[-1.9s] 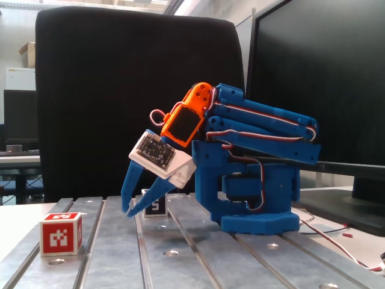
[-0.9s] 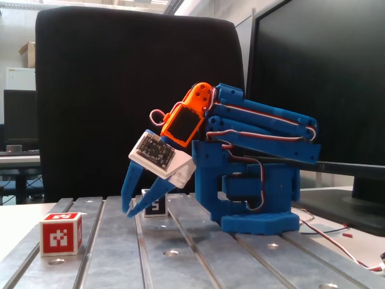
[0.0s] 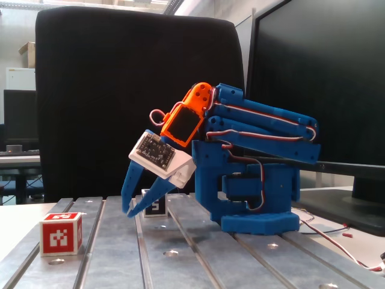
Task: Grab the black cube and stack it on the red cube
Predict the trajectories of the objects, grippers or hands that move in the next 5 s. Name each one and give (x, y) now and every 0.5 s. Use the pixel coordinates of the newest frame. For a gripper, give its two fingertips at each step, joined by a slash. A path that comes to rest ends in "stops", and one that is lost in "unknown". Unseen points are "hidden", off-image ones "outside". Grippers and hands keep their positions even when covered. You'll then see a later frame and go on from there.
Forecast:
gripper: (117, 215)/(117, 215) (110, 210)/(110, 210) (106, 186)/(106, 186) (100, 162)/(100, 162) (121, 166)/(121, 166) (141, 178)/(141, 178) (139, 187)/(153, 187) (139, 188)/(174, 188) (140, 201)/(176, 200) (144, 214)/(179, 213) (144, 214)/(179, 213)

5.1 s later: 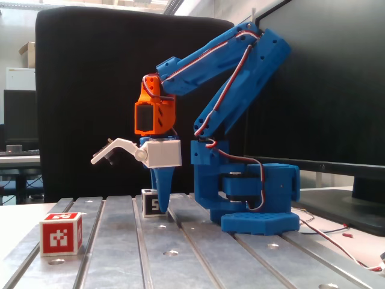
black cube with white markings: (155, 203) (155, 204) (155, 204) (149, 185) (138, 163) (120, 169) (102, 176) (85, 183) (76, 190) (66, 197) (62, 200)
gripper: (144, 214)/(177, 214) (144, 215)/(167, 214) (144, 215)/(167, 214) (140, 199)/(164, 198) (131, 174)/(155, 175) (113, 178)/(142, 181) (95, 197)/(126, 198) (70, 198)/(103, 200) (51, 203)/(86, 207) (51, 216)/(84, 219) (47, 217)/(81, 220)

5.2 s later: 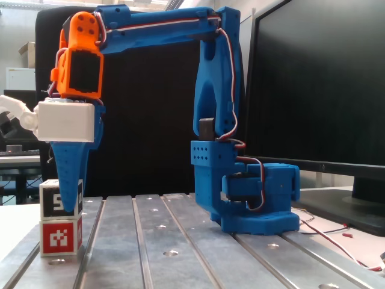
gripper: (47, 217)/(81, 220) (44, 218)/(92, 223) (56, 212)/(128, 216) (76, 164)/(145, 173) (71, 150)/(132, 162) (28, 146)/(69, 157) (31, 148)/(33, 149) (55, 159)/(57, 160) (71, 170)/(72, 170) (101, 203)/(102, 203) (105, 206)/(106, 206)

